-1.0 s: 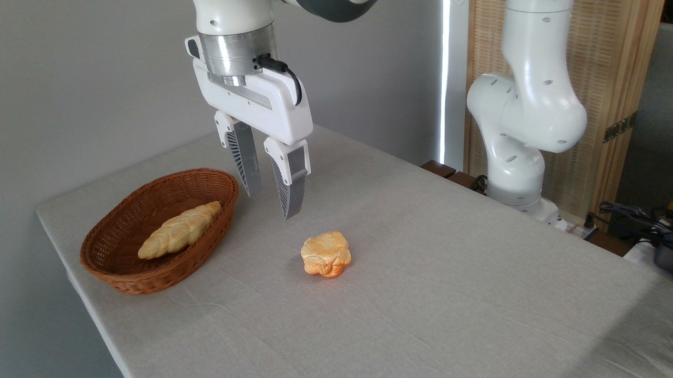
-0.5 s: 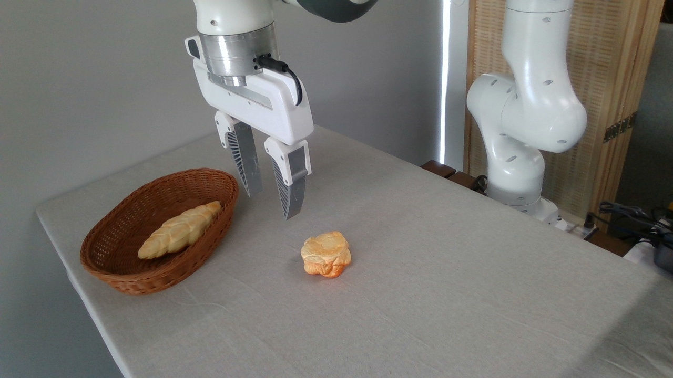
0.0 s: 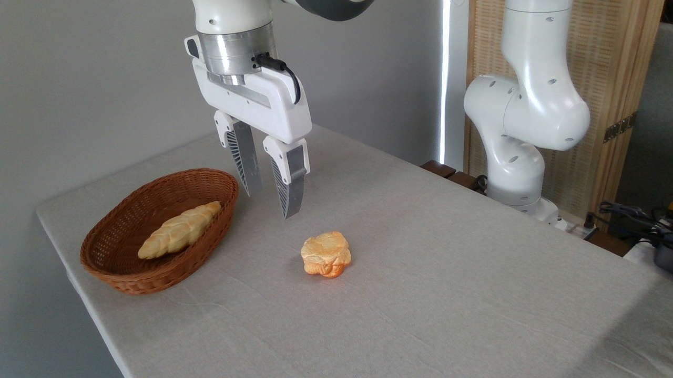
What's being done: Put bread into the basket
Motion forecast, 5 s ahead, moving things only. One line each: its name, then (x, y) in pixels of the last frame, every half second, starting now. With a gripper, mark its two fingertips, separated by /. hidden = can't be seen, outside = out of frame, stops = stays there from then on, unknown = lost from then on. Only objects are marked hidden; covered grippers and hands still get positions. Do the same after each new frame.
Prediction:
round orange bread roll: (326, 254) (326, 254) (326, 254) (326, 255) (327, 255) (328, 255) (327, 255) (322, 253) (301, 239) (280, 226) (251, 218)
robot gripper: (250, 197)/(287, 218) (270, 212)/(304, 234) (290, 226)/(321, 249) (303, 236)/(332, 259) (307, 238)/(333, 261) (312, 242)/(334, 263) (315, 245)/(335, 265) (313, 245)/(332, 264) (292, 231)/(310, 248) (271, 217)/(289, 233) (244, 206)/(263, 223)

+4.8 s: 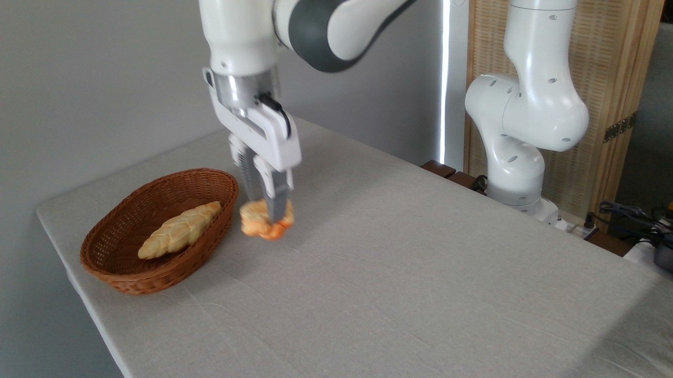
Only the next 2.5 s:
round orange bread roll: (267, 218) (228, 217) (189, 216) (149, 214) stops
robot gripper: (259, 209)/(276, 224) (222, 203)/(245, 222) (186, 196)/(215, 219) (149, 190)/(185, 217) (209, 195)/(245, 219) (257, 200)/(293, 220)

